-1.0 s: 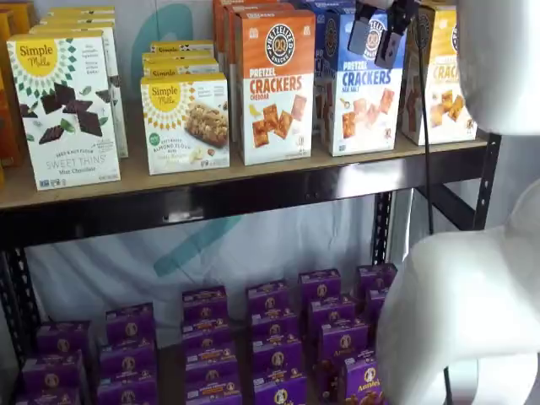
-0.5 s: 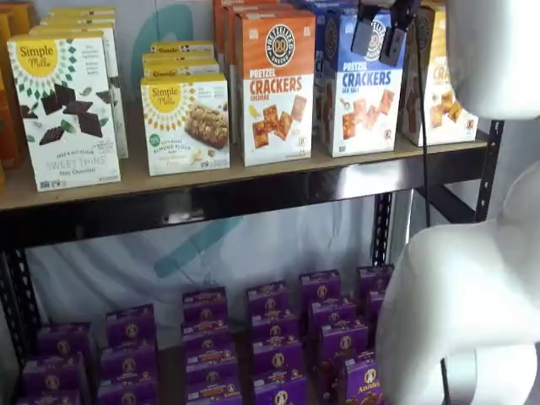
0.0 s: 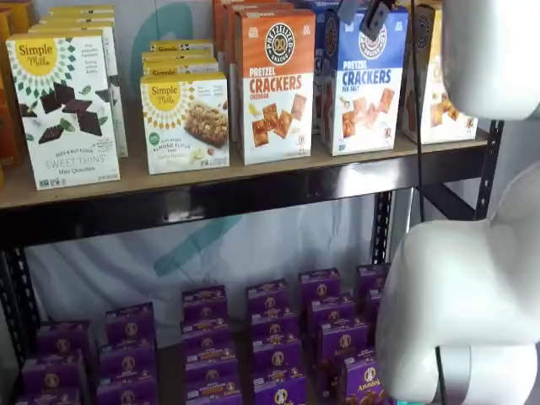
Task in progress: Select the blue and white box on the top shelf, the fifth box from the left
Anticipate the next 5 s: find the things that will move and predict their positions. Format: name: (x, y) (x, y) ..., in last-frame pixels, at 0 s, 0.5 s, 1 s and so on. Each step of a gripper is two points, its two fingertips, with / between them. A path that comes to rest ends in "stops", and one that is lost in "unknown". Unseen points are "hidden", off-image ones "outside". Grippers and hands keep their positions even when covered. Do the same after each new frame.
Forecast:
robot gripper: (344, 20)/(368, 35) (339, 0)/(357, 15) (342, 8)/(354, 22) (348, 20)/(357, 34) (357, 30)/(365, 44) (361, 36)/(368, 50) (362, 41)/(368, 54) (361, 46)/(367, 57) (361, 47)/(367, 58) (362, 46)/(368, 56) (367, 44)/(373, 53)

